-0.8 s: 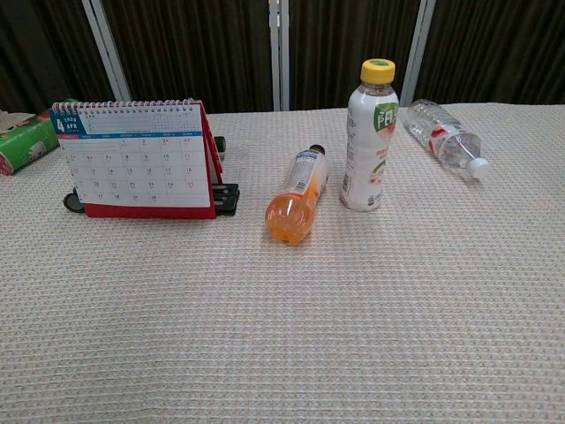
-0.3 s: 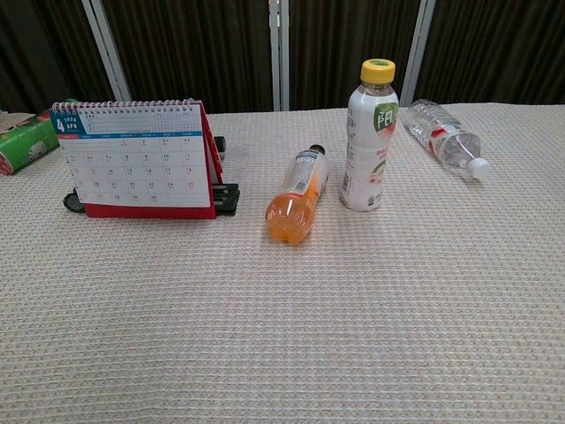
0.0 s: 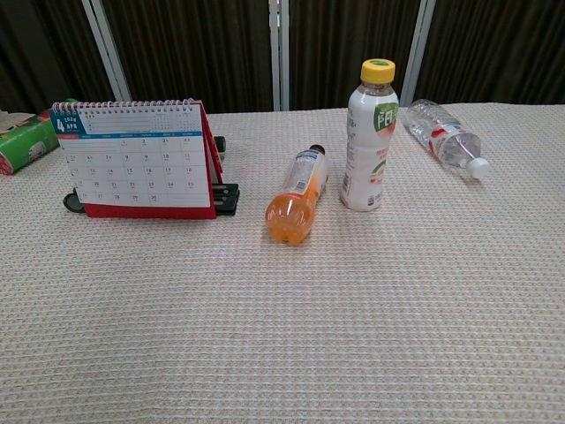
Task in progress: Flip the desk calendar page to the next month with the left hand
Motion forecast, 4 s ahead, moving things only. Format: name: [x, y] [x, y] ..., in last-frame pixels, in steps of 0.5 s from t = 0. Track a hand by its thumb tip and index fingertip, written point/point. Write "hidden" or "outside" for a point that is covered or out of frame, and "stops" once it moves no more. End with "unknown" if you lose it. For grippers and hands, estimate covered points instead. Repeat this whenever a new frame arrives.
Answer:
red spiral-bound desk calendar: [139, 159] [139, 159] [139, 159] [141, 158] [150, 158] [148, 131] [147, 115] [149, 132] [151, 158]
left robot hand: outside outside [34, 255]/[66, 195] [63, 252]/[89, 193] [93, 220]/[125, 179] [93, 117]/[107, 79] [94, 97]/[102, 38] [96, 161]/[114, 71] [97, 165]/[116, 79]

